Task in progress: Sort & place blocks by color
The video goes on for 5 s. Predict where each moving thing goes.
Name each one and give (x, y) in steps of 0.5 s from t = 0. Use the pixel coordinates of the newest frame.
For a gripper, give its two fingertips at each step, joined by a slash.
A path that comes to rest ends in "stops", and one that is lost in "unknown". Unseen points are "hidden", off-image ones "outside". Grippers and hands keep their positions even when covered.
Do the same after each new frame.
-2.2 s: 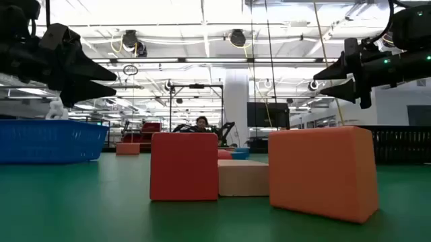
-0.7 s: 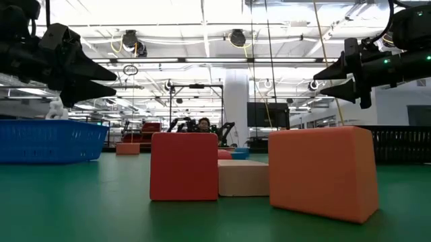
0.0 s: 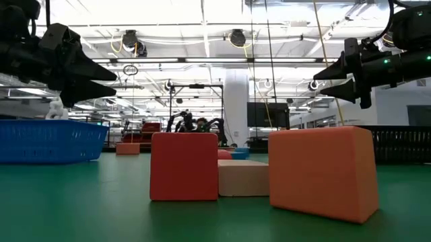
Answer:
robot's left gripper: (116, 92)/(116, 78) (117, 91)/(116, 76) (119, 82)/(118, 67) (123, 73)/(122, 56) (142, 72)/(144, 58) (155, 100)/(160, 98) (135, 122)/(137, 125) (124, 125)/(132, 128) (119, 128)/(133, 131) (125, 143)/(137, 147) (126, 148)/(133, 150)

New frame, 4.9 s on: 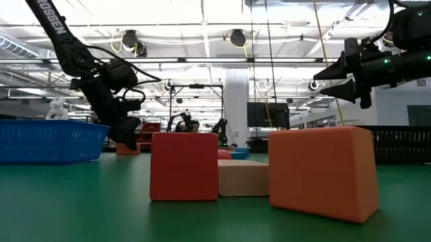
small orange block: (128, 149) (128, 149) (137, 143) (152, 110) (107, 112) (62, 114) (42, 126) hidden hidden hidden hidden
robot's left gripper: (126, 147)/(135, 150) (127, 151)/(131, 152) (137, 143)/(142, 143) (153, 113)/(157, 109) (119, 101)/(121, 93) (54, 114)/(57, 105) (40, 126)/(44, 120) (43, 125)/(50, 116) (107, 73)/(109, 66) (143, 70)/(143, 65) (158, 70)/(157, 66)
robot's right gripper: (314, 86)/(321, 98) (314, 86)/(321, 98) (314, 86)/(321, 98) (314, 86)/(321, 98) (314, 86)/(321, 98) (314, 86)/(321, 98) (314, 86)/(321, 98) (314, 86)/(321, 98) (314, 86)/(321, 98) (314, 77)/(320, 90) (316, 52)/(318, 70)

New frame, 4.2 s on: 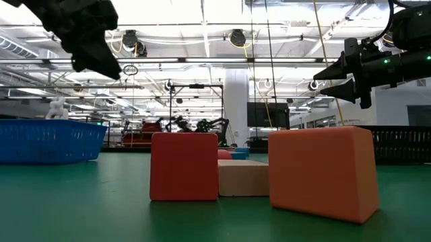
robot's left gripper: (121, 78)/(122, 72) (151, 68)/(151, 64) (158, 71)/(159, 67) (160, 72)/(161, 68) (161, 71)/(162, 67) (161, 71)/(162, 67) (161, 71)/(162, 67) (161, 71)/(162, 67) (160, 73)/(160, 69) (157, 76)/(157, 73) (156, 78)/(156, 74)
robot's right gripper: (314, 86)/(321, 98) (316, 59)/(320, 74) (321, 38)/(320, 58) (314, 24)/(312, 46) (289, 23)/(290, 43) (293, 41)/(300, 56) (292, 56)/(302, 69) (304, 107)/(323, 115) (313, 134)/(335, 139) (313, 144)/(332, 148) (315, 145)/(325, 147)

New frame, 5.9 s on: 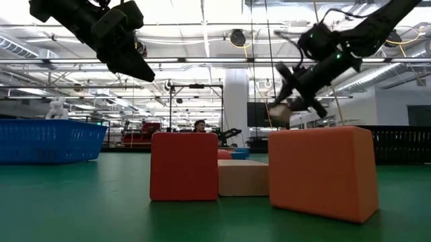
tan wooden block: (280, 114) (273, 78) (317, 90) (362, 108) hidden hidden hidden hidden hidden hidden hidden
robot's left gripper: (153, 80)/(154, 77) (153, 80)/(154, 77) (155, 79)/(155, 76) (157, 76)/(157, 73) (157, 77)/(157, 74) (157, 77)/(157, 74) (162, 70)/(162, 67) stops
robot's right gripper: (270, 104)/(275, 109) (261, 66)/(263, 76) (298, 84)/(302, 94) (339, 105)/(343, 111) (346, 109)/(356, 117) (327, 97)/(340, 111) (313, 103)/(331, 112) (320, 132)/(340, 137) (328, 150)/(349, 152) (329, 153)/(350, 155) (335, 154)/(345, 154)

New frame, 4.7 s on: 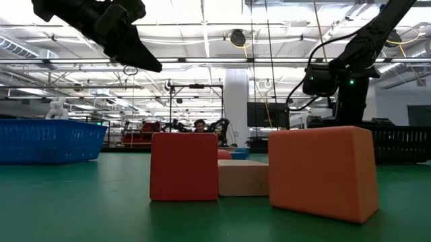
robot's left gripper: (161, 71)/(161, 68) (161, 70)/(161, 68) (168, 60)/(168, 57) (166, 67)/(166, 63) (167, 79)/(166, 76) (169, 82)/(169, 81) (169, 83)/(170, 81) (168, 83)/(169, 81) (168, 89)/(168, 86) (175, 99)/(179, 98) (179, 98)/(184, 95)
robot's right gripper: (333, 154)/(349, 155) (331, 151)/(340, 152) (274, 95)/(280, 100) (253, 58)/(256, 69) (290, 10)/(294, 30) outside outside outside (424, 57)/outside (326, 57)/(351, 91) (288, 75)/(302, 100)

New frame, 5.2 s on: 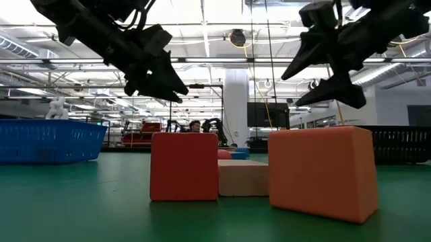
thin wooden plank: hidden hidden hidden hidden hidden hidden hidden hidden (222, 102) (234, 77) (234, 77)
robot's left gripper: (178, 100)/(187, 93) (191, 111)/(200, 103) (191, 141)/(200, 141) (189, 150)/(199, 149) (190, 149)/(200, 146) (185, 161)/(194, 161) (187, 158)/(192, 159) (191, 141)/(197, 142) (203, 104)/(207, 104) (214, 82)/(217, 82) (214, 81)/(218, 81)
robot's right gripper: (282, 80)/(294, 103) (270, 80)/(282, 97) (256, 50)/(264, 69) (256, 50)/(264, 69) (256, 50)/(264, 69) (256, 51)/(265, 69) (257, 52)/(265, 70) (254, 39)/(260, 61) (255, 57)/(265, 80) (241, 55)/(248, 80) (240, 71)/(242, 76)

